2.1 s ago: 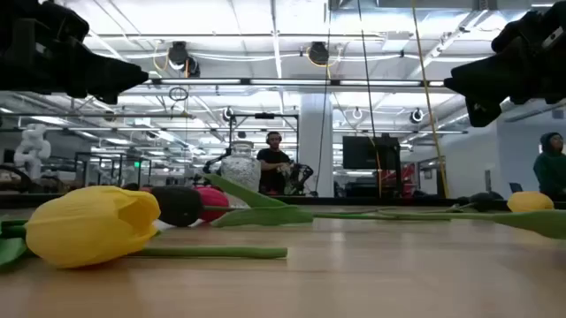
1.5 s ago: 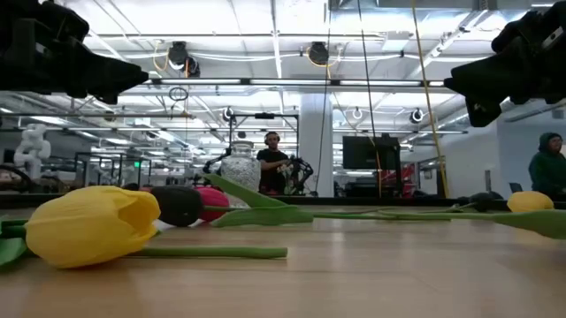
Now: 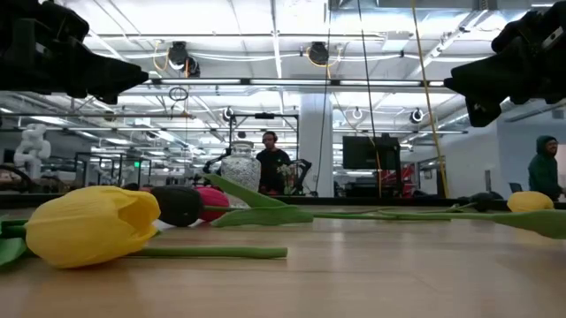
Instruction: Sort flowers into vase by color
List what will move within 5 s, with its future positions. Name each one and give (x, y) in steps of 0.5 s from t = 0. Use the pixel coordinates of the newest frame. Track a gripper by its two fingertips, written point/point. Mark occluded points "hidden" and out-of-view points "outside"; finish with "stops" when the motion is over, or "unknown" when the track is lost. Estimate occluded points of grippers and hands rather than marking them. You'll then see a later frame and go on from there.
yellow tulip: (531, 202) (531, 202) (531, 202) (531, 202) (531, 202) (531, 202) (531, 202) (531, 202) (516, 198) (504, 195) hidden
robot's right gripper: (451, 74)/(444, 83) (451, 74)/(444, 83) (446, 75)/(441, 83) (446, 75)/(441, 83) (441, 26)/(439, 34) (448, 60)/(453, 65) (479, 105)/(495, 107) (557, 165)/outside outside (513, 186)/(514, 186) (449, 16)/(449, 16)

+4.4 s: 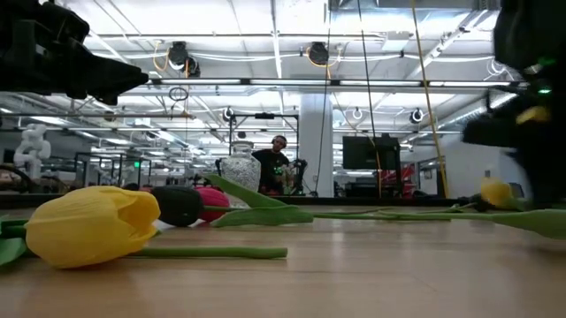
robot's left gripper: (146, 78)/(138, 73) (146, 78)/(138, 73) (146, 79)/(138, 73) (146, 78)/(138, 73) (146, 79)/(138, 73) (146, 79)/(138, 73) (146, 79)/(138, 73) (146, 79)/(138, 73) (146, 79)/(138, 73) (146, 79)/(138, 73) (142, 68)/(133, 52)
robot's right gripper: (537, 213)/(539, 214) (452, 44)/(453, 44) outside outside outside outside outside outside outside outside outside

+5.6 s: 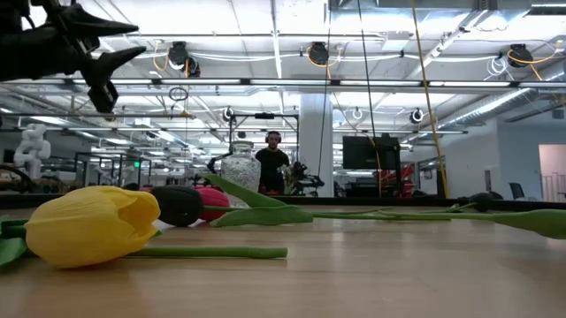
red tulip: (258, 207) (258, 207) (258, 207) (258, 207) (258, 207) (260, 207) (251, 177) (216, 100) (163, 67) (140, 62) (146, 53)
robot's left gripper: (145, 48)/(137, 29) (151, 71)/(148, 55) (191, 100)/(193, 88) (252, 123)/(258, 114) (268, 203)/(278, 200) (270, 233)/(274, 233) (277, 180)/(277, 180) (239, 92)/(239, 92) (190, 72)/(190, 72) (121, 71)/(121, 71) (157, 56)/(157, 56)

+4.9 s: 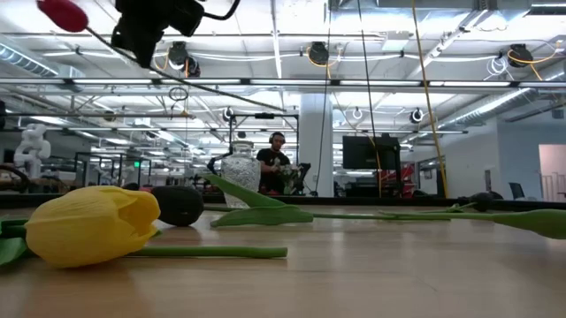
red tulip: (137, 58) (181, 34) (219, 16) (241, 10) (250, 16) (244, 29) (253, 18) (255, 8) (247, 11) stops
robot's left gripper: (144, 65)/(144, 65) (184, 27)/(184, 27) (192, 10)/(192, 10) outside (204, 4)/outside (200, 10)/outside outside outside outside outside outside
robot's right gripper: outside outside (213, 10)/(216, 5) (224, 16)/(226, 11) (227, 21)/(227, 21) (253, 47)/(253, 47) (220, 32)/(220, 32) outside stops

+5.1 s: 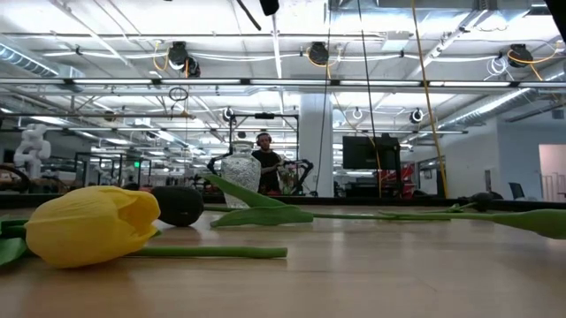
red tulip: (248, 12) (249, 11) hidden hidden (238, 63) (236, 88) (250, 116) (256, 122) stops
robot's left gripper: outside outside outside outside (236, 14)/(236, 14) (243, 63)/(243, 63) (253, 93)/(256, 91) (235, 54)/(238, 50) (216, 55)/(220, 51) (214, 60)/(217, 55) (201, 73)/(203, 69)
robot's right gripper: outside outside outside outside outside (402, 9)/(401, 23) (398, 8)/(398, 22) (397, 12)/(398, 25) (387, 33)/(390, 45) (380, 56)/(386, 67) (419, 145)/(426, 147)

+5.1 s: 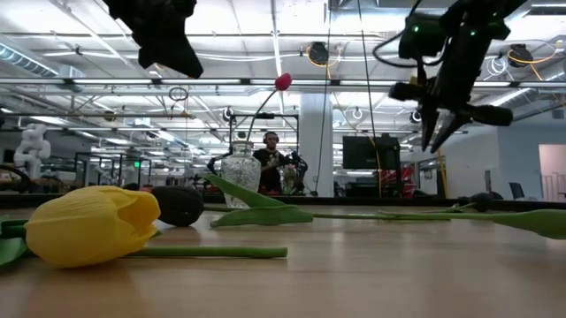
black tulip: (460, 206) (460, 206) (457, 205) (456, 205) (460, 206) (456, 205) (404, 145) (339, 94) (285, 76) (241, 69) (238, 91)
robot's left gripper: (199, 75)/(201, 71) (196, 80)/(197, 77) (184, 73)/(185, 69) (174, 63)/(175, 58) (175, 62)/(175, 58) (174, 62)/(175, 58) (175, 62)/(176, 58) (176, 61)/(176, 58) (178, 47)/(177, 43) (148, 34)/(145, 26) (145, 36)/(142, 28)
robot's right gripper: (423, 152)/(429, 154) (448, 180)/(465, 181) (433, 209)/(453, 209) (435, 215)/(452, 214) (454, 190)/(471, 189) (455, 222)/(472, 224) (398, 175)/(398, 175) (352, 1)/(352, 1) outside (247, 31)/(247, 31) (239, 71)/(240, 73)

